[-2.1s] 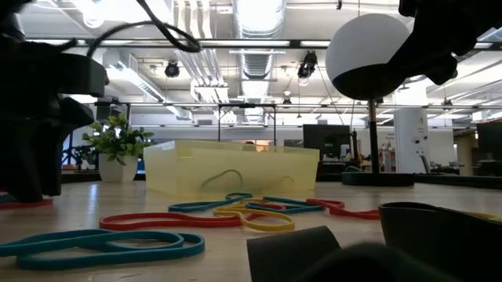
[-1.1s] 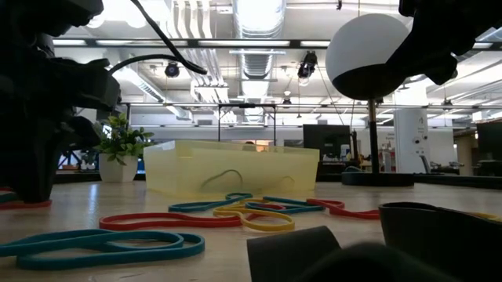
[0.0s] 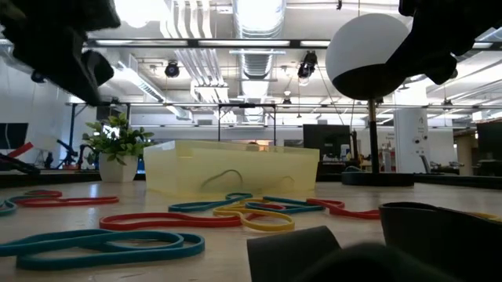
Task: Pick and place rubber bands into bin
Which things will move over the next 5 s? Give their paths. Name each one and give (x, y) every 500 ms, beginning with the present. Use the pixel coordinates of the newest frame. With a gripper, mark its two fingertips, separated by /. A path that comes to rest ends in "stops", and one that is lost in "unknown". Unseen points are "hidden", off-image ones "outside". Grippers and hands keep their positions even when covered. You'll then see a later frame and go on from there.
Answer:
robot's left gripper: (100, 104)/(100, 104) (61, 192)/(49, 193) (56, 205)/(20, 208) (53, 216)/(13, 221) (19, 250)/(17, 250) (82, 186)/(82, 186) (98, 158)/(98, 158) (71, 200)/(49, 205) (66, 210)/(35, 213) (50, 236)/(35, 242) (41, 252)/(40, 253)
robot's right gripper: (380, 76)/(380, 79) (379, 76)/(380, 79) (380, 77)/(380, 80) (381, 82)/(381, 85) (382, 85)/(382, 88) stops

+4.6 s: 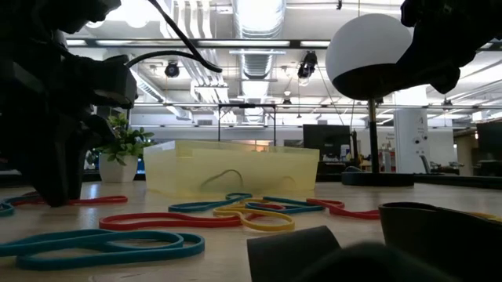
red rubber band: (71, 200) (73, 199) (90, 198) stops
teal rubber band: (5, 206) (7, 206) (16, 204) stops
robot's left gripper: (44, 248)/(32, 254) (47, 247)/(47, 247) (113, 178)/(113, 178) (90, 189)/(89, 189) (86, 201)/(67, 209) (64, 224)/(31, 231) (64, 229)/(46, 235) (63, 229)/(55, 233) (64, 244)/(57, 250) (66, 242)/(60, 247) (71, 241)/(71, 241)

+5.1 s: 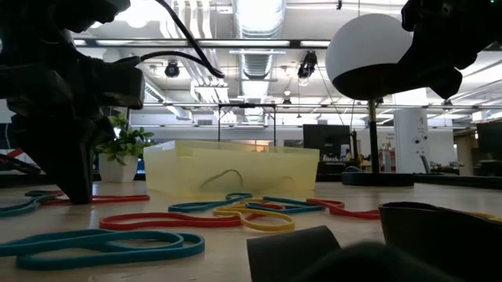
red rubber band: (93, 198) (97, 173) (112, 115) (156, 54) (198, 84) (215, 123) hidden hidden hidden hidden hidden
teal rubber band: (20, 204) (31, 190) (93, 191) (158, 210) stops
robot's left gripper: (75, 234)/(75, 234) (87, 153)/(87, 153) (110, 71)/(110, 71) outside (205, 39)/(205, 39) (211, 83)/(211, 83) (218, 117)/(220, 117) (221, 73)/(222, 67) (169, 56)/(165, 48) (149, 76)/(144, 69) (147, 88)/(143, 81)
robot's right gripper: (381, 88)/(382, 91) (381, 87)/(381, 91) (381, 87)/(381, 91) (380, 87)/(381, 91) (380, 87)/(381, 91) (380, 86)/(380, 90) (379, 86)/(380, 89) (382, 67)/(380, 72) (376, 95)/(372, 102) (442, 153)/(415, 167) (485, 201)/(443, 203)

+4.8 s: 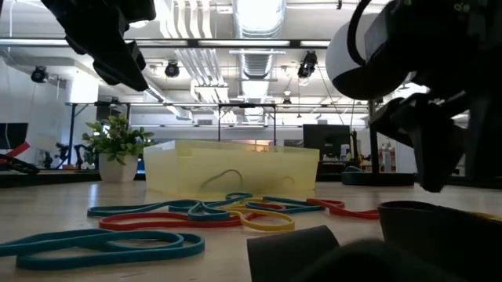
yellow rubber band: (473, 218) (473, 218) hidden hidden hidden hidden hidden hidden (456, 200) (448, 178) (370, 135)
robot's left gripper: (146, 88)/(142, 82) (150, 85)/(146, 79) (152, 85)/(149, 79) (153, 84)/(150, 77) (153, 84)/(150, 77) (151, 83)/(147, 75) (153, 74)/(149, 66) (153, 74)/(150, 66) (154, 74)/(150, 66) (159, 72)/(156, 64) (163, 71)/(160, 64)
robot's right gripper: (471, 183)/(431, 190) (497, 215)/(453, 213) outside/(498, 235) outside/(486, 265) outside/(473, 257) (489, 263)/(472, 257) (470, 262)/(456, 255) (470, 262)/(469, 261) (466, 215)/(466, 215) (456, 167)/(455, 167) (367, 82)/(367, 82)

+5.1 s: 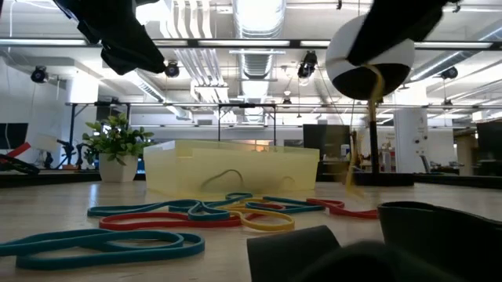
yellow rubber band: (351, 125) (285, 72) (259, 84) (261, 108) hidden hidden hidden hidden hidden hidden hidden
robot's left gripper: (164, 70)/(162, 63) (167, 69)/(165, 61) (167, 68)/(165, 61) (173, 61)/(172, 53) (173, 62)/(172, 54) (174, 61)/(173, 54) (140, 70)/(129, 60) (155, 111)/(150, 101) (151, 121)/(145, 113) (123, 141)/(114, 136) (123, 139)/(113, 134)
robot's right gripper: (350, 66)/(350, 66) (291, 19)/(291, 19) (265, 39)/(265, 39) (265, 73)/(265, 73) (268, 91)/(268, 91) (264, 106)/(269, 106) (275, 85)/(275, 92) (358, 130)/(353, 138) (336, 135)/(342, 154) (316, 199)/(336, 203) (322, 223)/(342, 216)

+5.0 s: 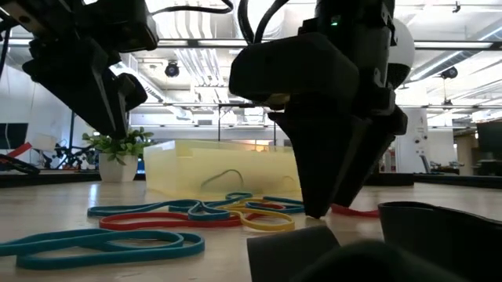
red rubber band: (349, 209) (349, 209) (348, 208) (363, 205) (359, 177) (320, 138) (271, 103) (258, 120) hidden hidden hidden
robot's left gripper: (123, 139)/(113, 134) (125, 134)/(115, 129) (127, 125)/(118, 119) (132, 113)/(124, 106) (135, 113)/(127, 106) (136, 113)/(129, 106) (160, 95)/(156, 87) (164, 35)/(161, 23) (159, 29)/(155, 17) (155, 35)/(152, 24) (152, 43)/(148, 32)
robot's right gripper: (322, 223)/(342, 216) (343, 219)/(362, 210) (361, 242)/(372, 235) (350, 223)/(350, 223) (363, 179)/(363, 179) (316, 71)/(316, 71) (273, 60)/(273, 60) (255, 114)/(255, 114) (245, 118)/(252, 119) (262, 74)/(259, 85) (336, 18)/(311, 45)

